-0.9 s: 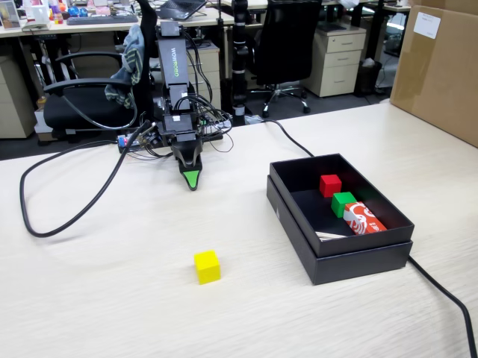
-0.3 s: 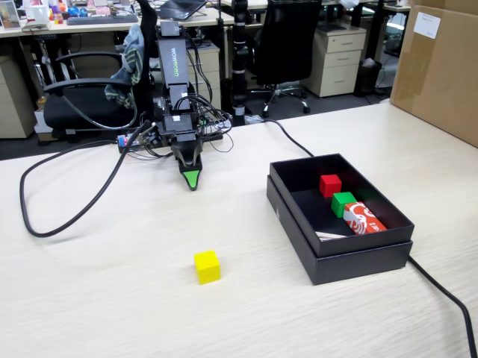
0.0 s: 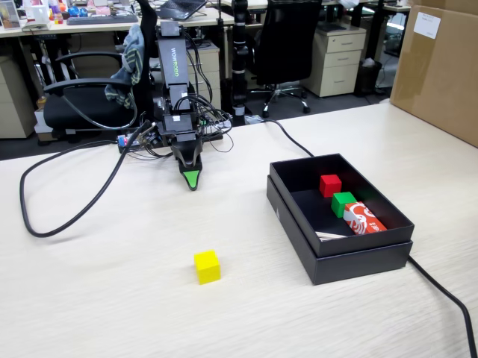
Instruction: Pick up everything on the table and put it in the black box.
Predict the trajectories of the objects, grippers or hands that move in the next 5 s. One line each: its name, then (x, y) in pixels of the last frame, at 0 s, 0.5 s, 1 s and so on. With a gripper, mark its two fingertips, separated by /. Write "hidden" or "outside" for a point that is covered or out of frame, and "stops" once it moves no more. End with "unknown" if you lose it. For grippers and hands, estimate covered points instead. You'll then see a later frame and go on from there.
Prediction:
yellow cube: (207, 267) (207, 267) (207, 267) (207, 267) (207, 267) (207, 267) (206, 265) (204, 254) (252, 191) (301, 178) (312, 198)
black robot gripper: (193, 189)/(189, 164) (193, 189)/(189, 164) (193, 189)/(189, 164) (196, 212)/(197, 202) (200, 234)/(204, 239) (203, 250)/(211, 268) (204, 253)/(213, 276) (203, 249)/(208, 266) (249, 192)/(262, 200) (297, 182)/(316, 187) (286, 187)/(302, 191)

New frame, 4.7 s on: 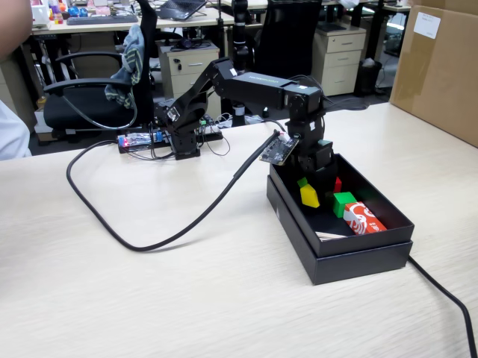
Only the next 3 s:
yellow cube: (311, 195) (313, 200) (314, 205) stops
black robot gripper: (308, 199)/(327, 207) (271, 178)/(286, 180) (233, 158)/(244, 154) (203, 155)/(208, 145) (196, 178)/(199, 165) (197, 187)/(200, 167) (197, 187)/(200, 166)

